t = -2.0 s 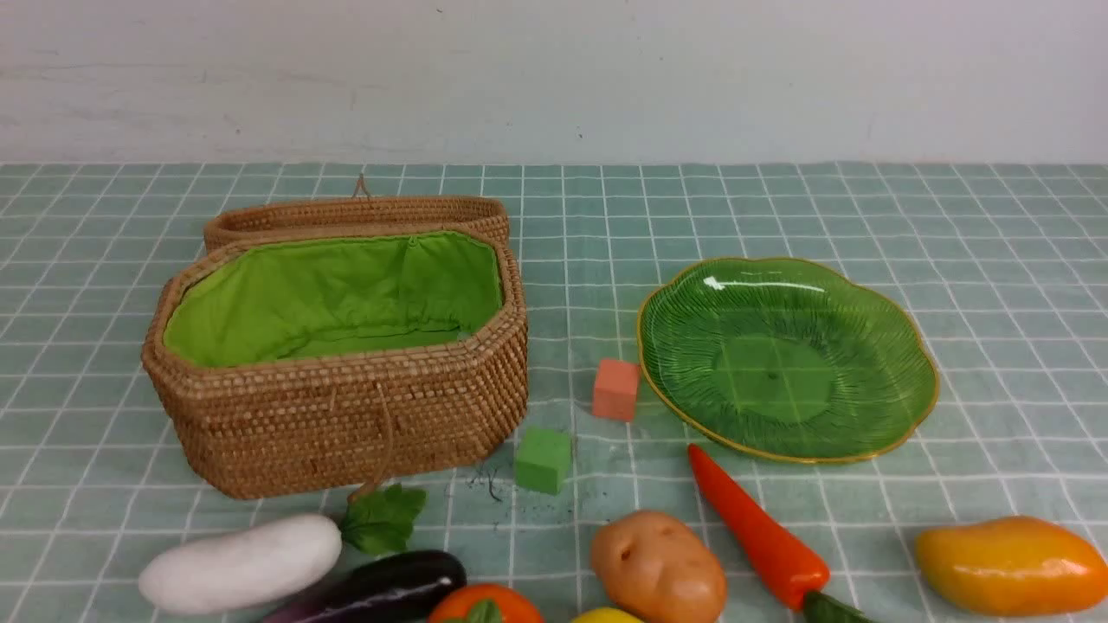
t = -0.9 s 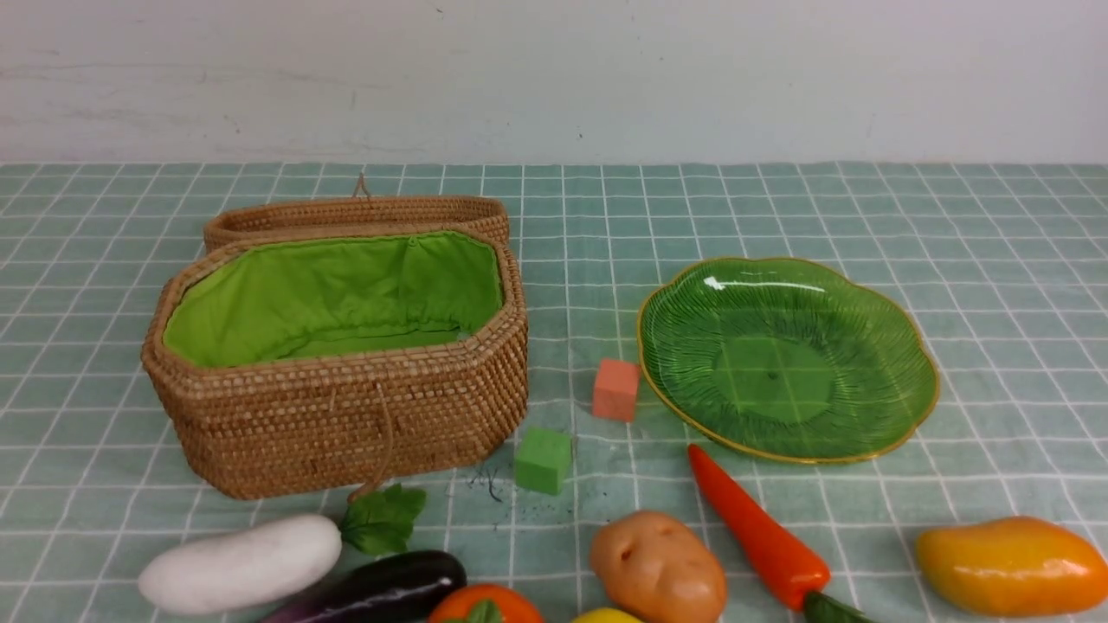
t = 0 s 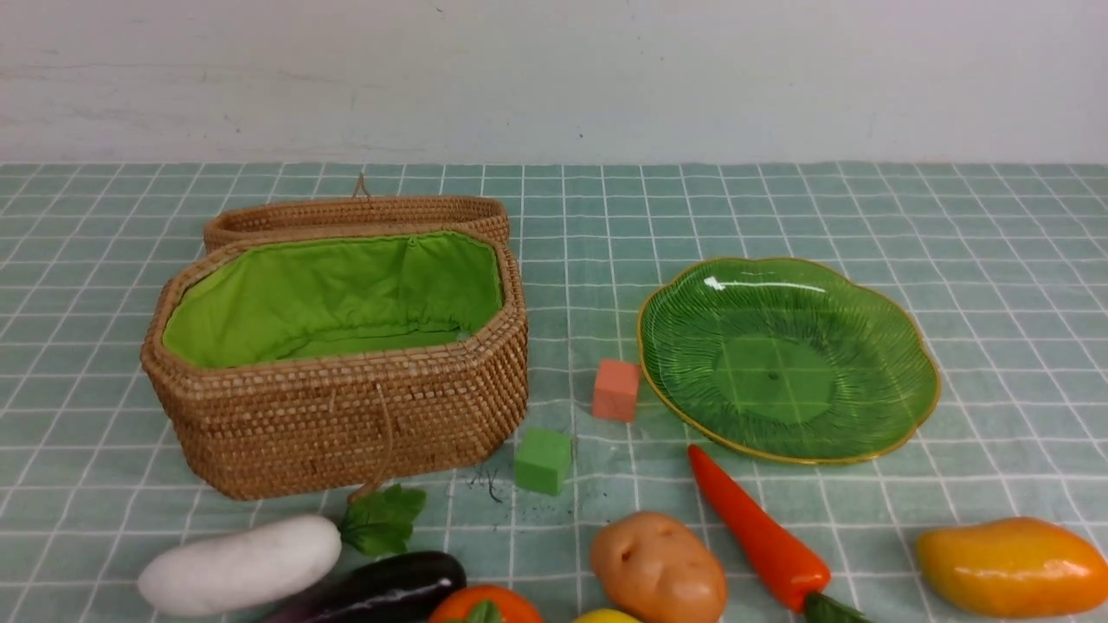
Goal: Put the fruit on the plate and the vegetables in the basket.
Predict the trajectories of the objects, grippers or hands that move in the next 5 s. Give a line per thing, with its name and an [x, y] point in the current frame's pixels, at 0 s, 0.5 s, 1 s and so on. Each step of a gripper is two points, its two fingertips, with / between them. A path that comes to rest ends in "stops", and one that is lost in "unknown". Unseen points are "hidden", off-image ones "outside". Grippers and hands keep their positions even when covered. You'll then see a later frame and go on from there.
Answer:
white radish with green leaves: [267, 556] [267, 556] [267, 556] [268, 564] [270, 572] [268, 573] [281, 451] [319, 246] [353, 353] [365, 368] [371, 362]
purple eggplant: [371, 594] [371, 594] [371, 594] [377, 602] [384, 610] [390, 616] [387, 613] [382, 609] stops
robot's left gripper: outside outside outside [95, 591]/[141, 546] [170, 599]/[244, 521] [172, 577]/[229, 526] [171, 467]/[220, 402] [238, 253]/[273, 195] [219, 283]/[292, 213] [156, 436]/[242, 431] [290, 569]/outside

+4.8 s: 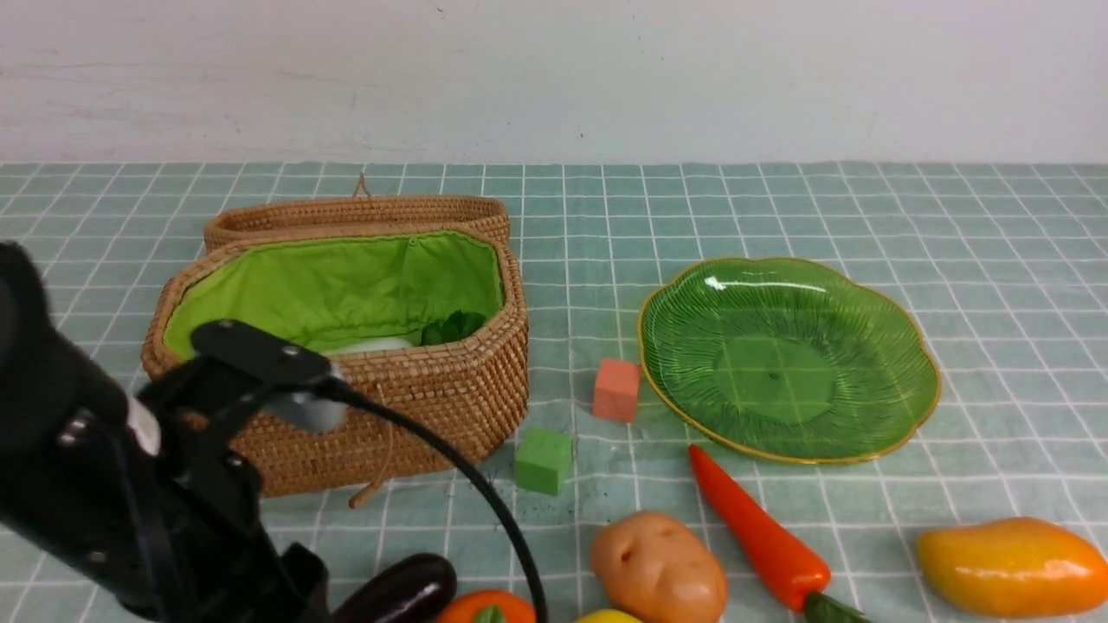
purple eggplant: [379, 606] [379, 606] [322, 521] [322, 132] [380, 294] [391, 327] stops
robot's left gripper: [247, 599]/outside outside [269, 550]/[302, 590] [273, 138]/[307, 184] [270, 174]/[338, 256] [260, 584]/[332, 603] [420, 620]/outside [450, 617]/outside [407, 614]/outside [409, 611]/outside [398, 604]/outside

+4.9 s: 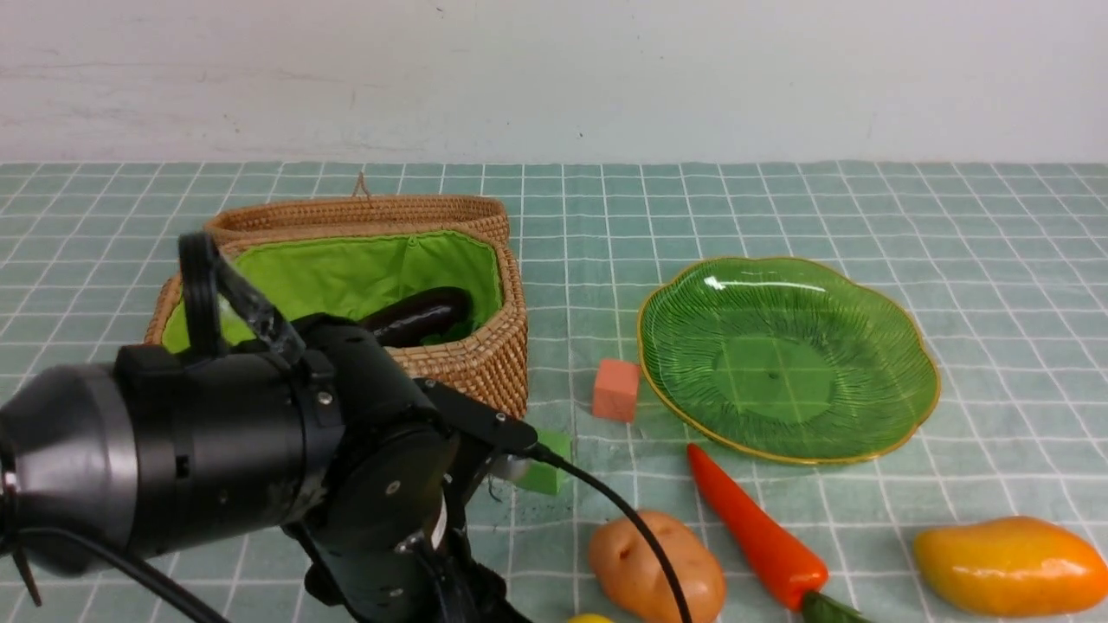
orange persimmon: hidden hidden hidden hidden [445, 621] [445, 621] [455, 621] [459, 591] [473, 465] [612, 314] [781, 367]
robot's left gripper: [391, 603]/outside [422, 617]/[422, 617] [390, 595]/[431, 615] [349, 603]/outside [243, 563]/[331, 578] outside/[381, 614] outside outside [423, 487]/[490, 481] [646, 291]/[712, 274] [750, 381]/[811, 371]

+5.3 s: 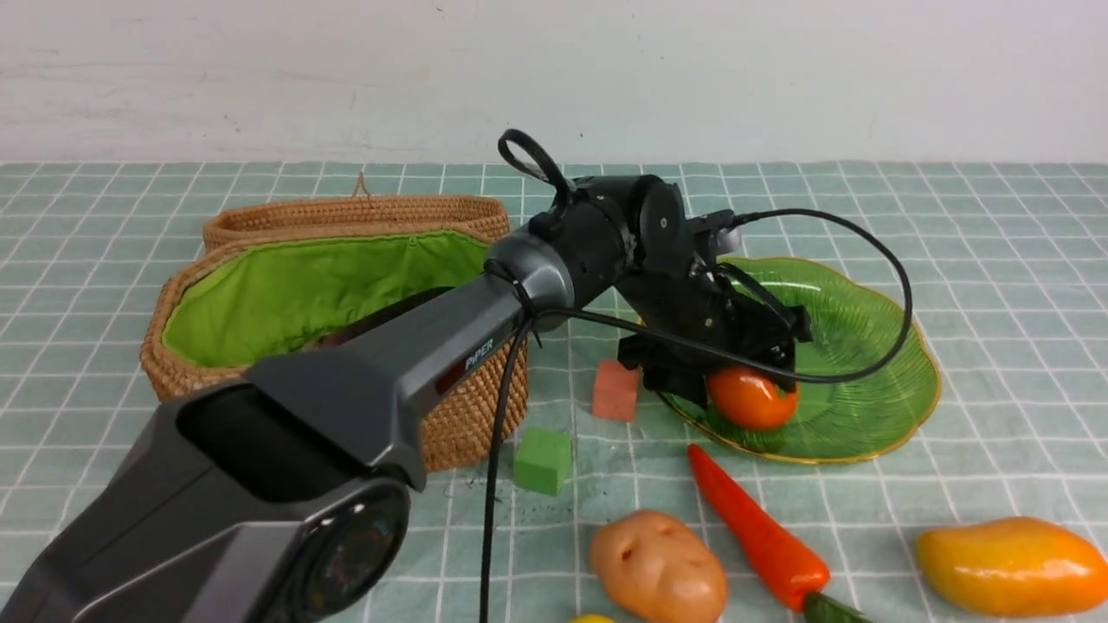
orange persimmon: [751, 384] [732, 358] stops
yellow lemon: [589, 621] [589, 621] [589, 621] [589, 621] hidden hidden hidden [563, 609] [705, 438] [804, 389] [831, 357]
robot's left gripper: [713, 394]/[793, 383] [654, 314]/[738, 318] [631, 271]/[718, 287] [492, 619]/outside outside outside outside outside [670, 387]/[766, 388] [769, 373]/[852, 379] [749, 373]/[846, 384]

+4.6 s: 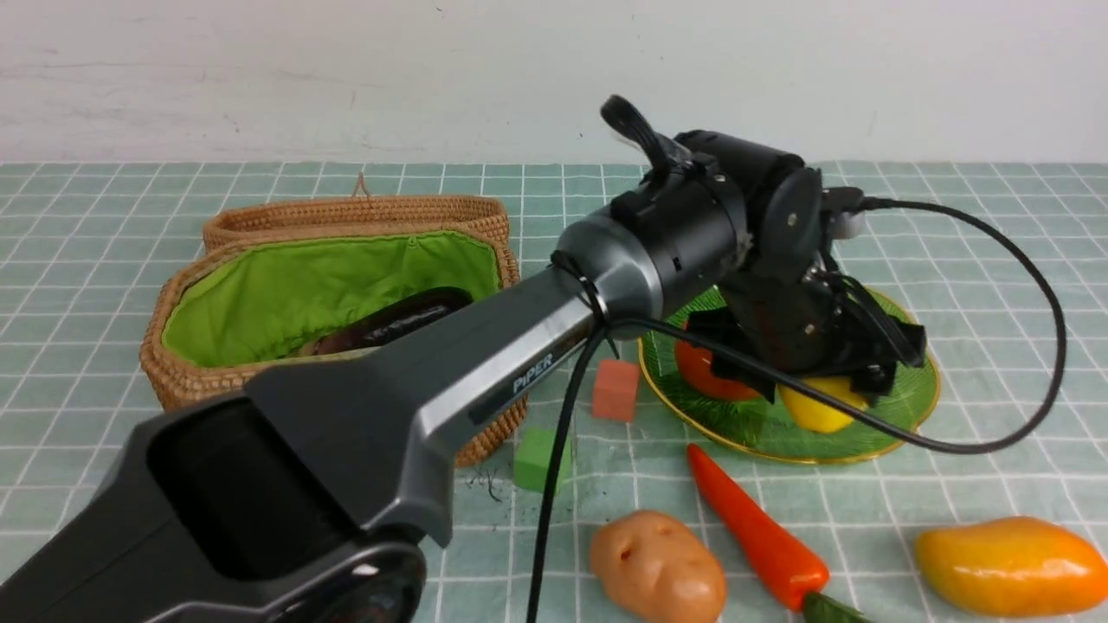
yellow lemon: [821, 395] [834, 344] [827, 315] [805, 301] stops
brown potato: [658, 568] [658, 568] [658, 568] [658, 568] [648, 564] [637, 561] [621, 560] [603, 558] [585, 558] [548, 564] [551, 562]
robot's left gripper: [781, 383]/[876, 392] [727, 374]/[819, 387] [605, 418]/[693, 409] [608, 559]/[699, 541] [616, 562]/[704, 546] [601, 555]/[690, 548] [562, 531]/[650, 539] [554, 526]/[642, 534] [536, 535]/[630, 547] [515, 421]/[615, 431] [401, 372]/[495, 379]

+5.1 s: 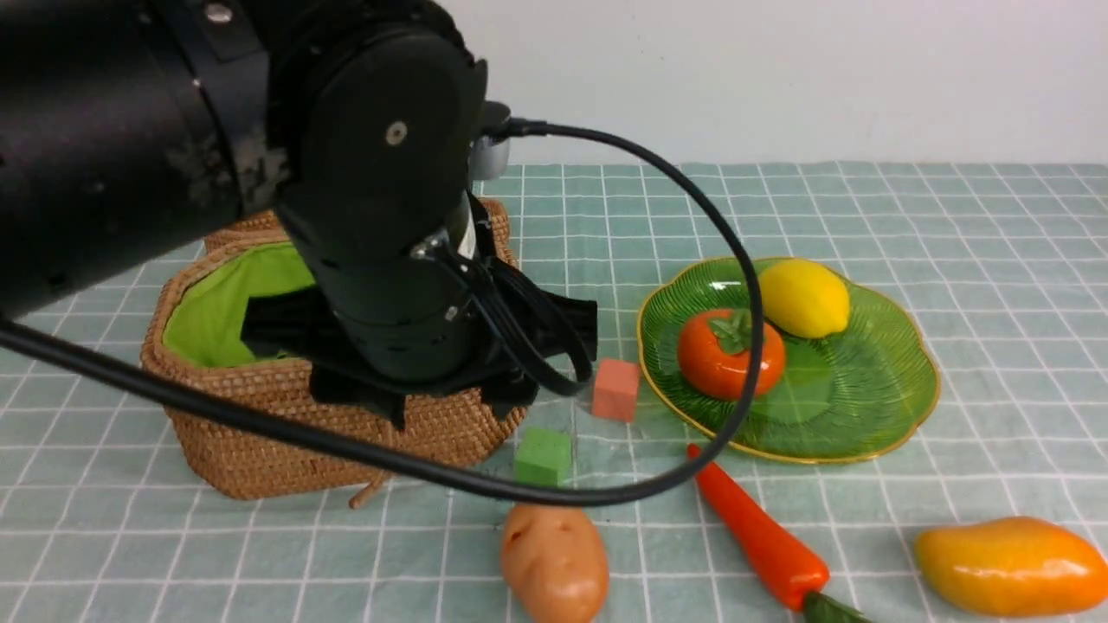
brown potato: [554, 561] [552, 561] [550, 562] [545, 567] [423, 426] [242, 201] [305, 265] [263, 318] [261, 329] stops
robot's left gripper: [404, 401]/[496, 402] [473, 558]/[584, 545] [496, 539]/[597, 502] [503, 620]/[592, 586] [465, 533]/[565, 516] [184, 196]/[299, 182] [254, 259]/[356, 232] [251, 315]/[348, 295] [340, 248]/[340, 248] [37, 415]/[37, 415] outside

